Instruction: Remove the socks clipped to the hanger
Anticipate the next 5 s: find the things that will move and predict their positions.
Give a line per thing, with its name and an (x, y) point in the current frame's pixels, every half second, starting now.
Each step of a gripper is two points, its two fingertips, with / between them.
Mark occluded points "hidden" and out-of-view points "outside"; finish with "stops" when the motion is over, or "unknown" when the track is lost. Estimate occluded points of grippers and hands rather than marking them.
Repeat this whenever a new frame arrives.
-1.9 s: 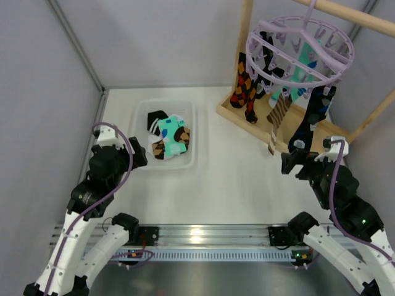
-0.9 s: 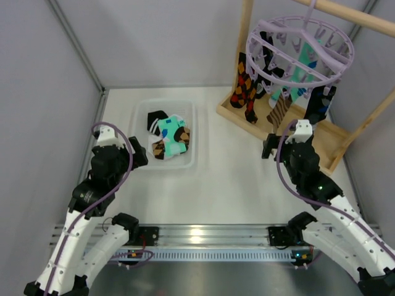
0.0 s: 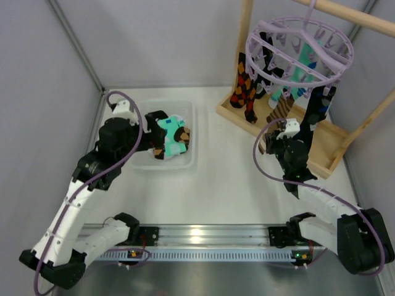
brown striped sock: (275, 121) (259, 129) (251, 128) (246, 129) (246, 129) (246, 145) (245, 157) (224, 144) (173, 133) (160, 134) (160, 134)
black sock with blue and grey patches: (311, 122) (311, 122) (307, 125) (304, 125) (304, 125) (304, 125) (304, 125) (305, 124) (305, 124) (302, 125) (301, 125)
mint green patterned sock: (297, 75) (297, 77) (305, 78) (306, 83) stops
red, orange and black argyle sock: (240, 82) (240, 82) (242, 75) hidden (248, 74) (245, 76) (242, 79) (239, 84) (243, 77) (248, 75) (249, 75)
red, orange and black argyle sock: (251, 96) (251, 96) (245, 91) hidden hidden hidden (247, 92) (249, 94) (246, 93) (243, 91) (242, 91)
robot's left gripper: (142, 135)/(165, 132) (228, 100)/(257, 109) (259, 91)/(286, 104) (248, 79)/(269, 87) (257, 83)/(275, 91) (267, 85)/(273, 87) (238, 99)/(261, 110) (124, 124)/(150, 117) (97, 155)/(122, 144) (117, 159)/(141, 152) (127, 158)/(150, 154)
robot's right gripper: (266, 133)/(266, 133) (246, 143)/(247, 143) (237, 144)/(238, 144) (235, 144)/(236, 144) (235, 144)/(235, 144) (234, 146)/(234, 146) (243, 153)/(243, 153) (217, 131)/(217, 130) (153, 116)/(166, 103) (209, 129)/(229, 116) (279, 133)/(306, 135)

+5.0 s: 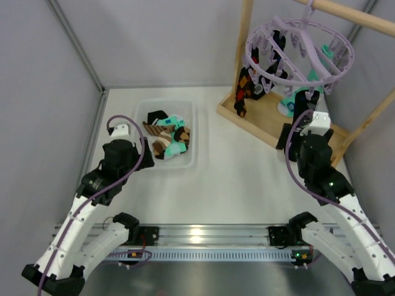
black sock with blue and grey patches: (301, 125) (301, 125) (300, 125) (299, 125) (286, 129) (253, 135) (246, 131) (240, 127) (239, 126) stops
mint green patterned sock: (306, 83) (306, 83) (306, 82) (305, 82) (308, 84) (312, 98) (312, 102) stops
black sock with blue and grey patches: (271, 66) (270, 66) (269, 66) (269, 66) (271, 66) (277, 69) (283, 70) (288, 71) stops
red, orange and black argyle sock: (249, 75) (246, 75) (246, 75) (246, 75) (249, 75) (259, 68) (264, 67) (268, 67) stops
red, orange and black argyle sock: (242, 91) (243, 92) (244, 92) (244, 92) (241, 91) (239, 77) (243, 74) (247, 71) stops
robot's left gripper: (127, 158)/(150, 154) (132, 157)/(155, 155) (134, 157)/(157, 156) (135, 158)/(158, 157) (137, 157)/(160, 156) (172, 84)/(198, 86) (233, 75)/(259, 86) (244, 76)/(268, 90) (245, 75)/(261, 84) (244, 72)/(261, 80) (253, 76)/(258, 79)
robot's right gripper: (283, 132)/(310, 135) (300, 123)/(324, 127) (291, 116)/(313, 114) (290, 111)/(308, 106) (282, 117)/(282, 117) (252, 127)/(252, 127) (236, 123)/(236, 123) (232, 118)/(232, 118) (230, 118)/(230, 118) (227, 120)/(228, 120) (225, 121)/(226, 121)

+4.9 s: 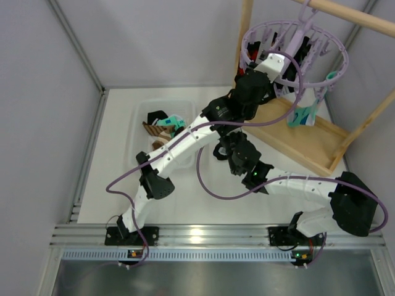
brown striped sock: (160, 134) (160, 134) hidden (160, 134) (157, 138) (156, 141) stops
black sock with blue and grey patches: (238, 127) (229, 141) (235, 137) (203, 91) (165, 114) (163, 125) (165, 128) stops
mint green patterned sock: (312, 104) (315, 104) (319, 105) (320, 103) (320, 105) (319, 108) (318, 108) (317, 108) (317, 108) (318, 105) (309, 109)
black sock with blue and grey patches: (290, 72) (290, 72) (284, 77) (283, 77) (283, 79) (285, 78) (286, 78) (286, 78) (286, 78) (286, 77) (284, 80)
red, orange and black argyle sock: (268, 67) (270, 67) (260, 72) (258, 72) (260, 71) stops
red, orange and black argyle sock: (248, 71) (249, 71) (241, 80) (239, 83) (239, 84) (243, 77) (244, 74) (244, 74) (244, 76) stops
robot's left gripper: (251, 77)/(259, 80) (246, 77)/(262, 84) (183, 90)/(212, 94) (136, 134)/(163, 133) (120, 146)/(147, 144) (106, 152)/(131, 147) (106, 152)/(132, 147) (111, 151)/(136, 147) (128, 153)/(153, 154) (133, 155)/(159, 158) (135, 152)/(160, 154)
robot's right gripper: (227, 120)/(227, 120) (230, 139)/(231, 139) (245, 142)/(246, 142) (207, 80)/(207, 80) (158, 111)/(158, 111) (153, 132)/(162, 127) (192, 110)/(214, 100) (283, 128)/(308, 133) (305, 121)/(326, 130) (312, 118)/(314, 119) (301, 117)/(302, 117)

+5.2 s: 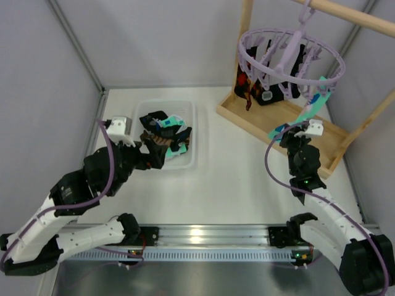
purple round clip hanger: (292, 57) (288, 53) stops
mint green patterned sock: (302, 113) (284, 115) (260, 115) (226, 110) (220, 114) (219, 116) (223, 120) (230, 135) (211, 133) (181, 123) (156, 125)
black sock with blue and grey patches: (283, 82) (281, 85) (302, 106) (299, 106) (295, 112) (294, 113) (293, 113) (295, 113) (300, 113) (305, 113) (306, 113)
red, orange and black argyle sock: (261, 72) (287, 74) (302, 94) (307, 86) (316, 97) (317, 104) (318, 107) (318, 105) (318, 100) (315, 94) (312, 89)
red, orange and black argyle sock: (244, 80) (262, 62) (290, 83) (298, 82) (305, 94) (306, 98) (306, 99) (307, 97) (304, 87) (301, 77) (299, 78)
robot's left gripper: (142, 143)/(167, 145) (197, 117)/(221, 125) (237, 83)/(266, 93) (239, 83)/(266, 94) (233, 75)/(253, 82) (232, 70)/(251, 76) (239, 71)/(246, 73) (234, 73)/(251, 78) (171, 86)/(200, 87) (102, 128)/(131, 120) (105, 149)/(133, 144)
robot's right gripper: (287, 123)/(288, 124) (261, 132)/(262, 132) (233, 121)/(234, 121) (213, 118)/(213, 117) (210, 115)/(210, 115) (206, 117)/(206, 117) (206, 118)/(207, 118) (219, 136)/(220, 136) (228, 136)/(228, 136) (170, 104)/(170, 104) (161, 129)/(164, 127)

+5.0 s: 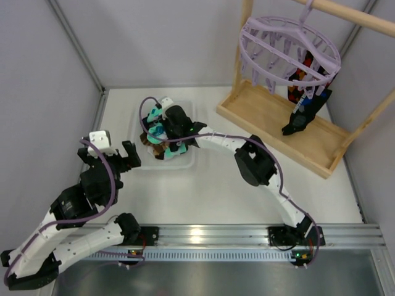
black sock with blue and grey patches: (306, 113) (306, 113) (304, 113) (300, 113) (298, 114) (289, 116) (271, 122) (242, 131) (240, 128) (237, 128) (236, 131)
red, orange and black argyle sock: (312, 89) (313, 90) (316, 96) (319, 100) (319, 102) (318, 104) (314, 106) (309, 107) (313, 106) stops
red, orange and black argyle sock: (299, 78) (298, 77) (301, 78) (303, 82) (306, 87) (306, 94) (304, 106) (297, 121) (295, 121) (290, 118) (289, 119)
robot's left gripper: (106, 148)/(133, 144) (105, 150)/(131, 145) (131, 151)/(156, 150) (138, 154)/(162, 155) (145, 155)/(168, 158) (145, 155)/(168, 158) (153, 122)/(177, 124) (218, 80)/(246, 88) (245, 74)/(271, 85) (251, 76)/(270, 86) (255, 74)/(261, 77)
robot's right gripper: (163, 130)/(164, 129) (176, 117)/(194, 107) (262, 137)/(285, 134) (295, 133)/(317, 140) (289, 121)/(308, 120) (293, 111)/(293, 111) (265, 117)/(265, 117) (243, 118)/(244, 118) (240, 118)/(240, 118) (234, 115)/(235, 115) (228, 118)/(229, 118)

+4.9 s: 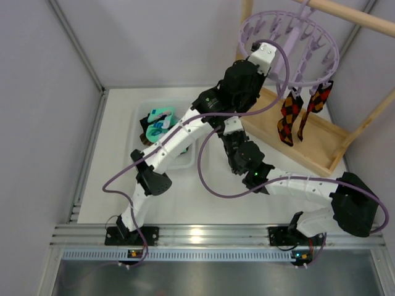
black sock with blue and grey patches: (236, 128) (239, 149) (235, 149) (206, 119) (167, 121) (165, 133) stops
red, orange and black argyle sock: (289, 118) (291, 119) (293, 119) (298, 121) (298, 120) (303, 119) (303, 116) (306, 115) (307, 113) stops
robot's left gripper: (255, 74)/(261, 77) (248, 76)/(263, 84) (186, 89)/(214, 93) (116, 135)/(143, 129) (106, 149)/(132, 142) (105, 151)/(131, 143) (105, 151)/(131, 143) (123, 149)/(149, 148) (134, 156)/(158, 157) (137, 158)/(161, 160) (137, 159)/(161, 161)
robot's right gripper: (230, 117)/(231, 117) (237, 137)/(237, 137) (242, 141)/(242, 140) (203, 97)/(203, 97) (158, 111)/(158, 111) (158, 130)/(160, 129) (152, 119)/(172, 112) (248, 130)/(271, 126) (314, 131)/(334, 145) (303, 121)/(323, 127) (301, 112)/(312, 112)

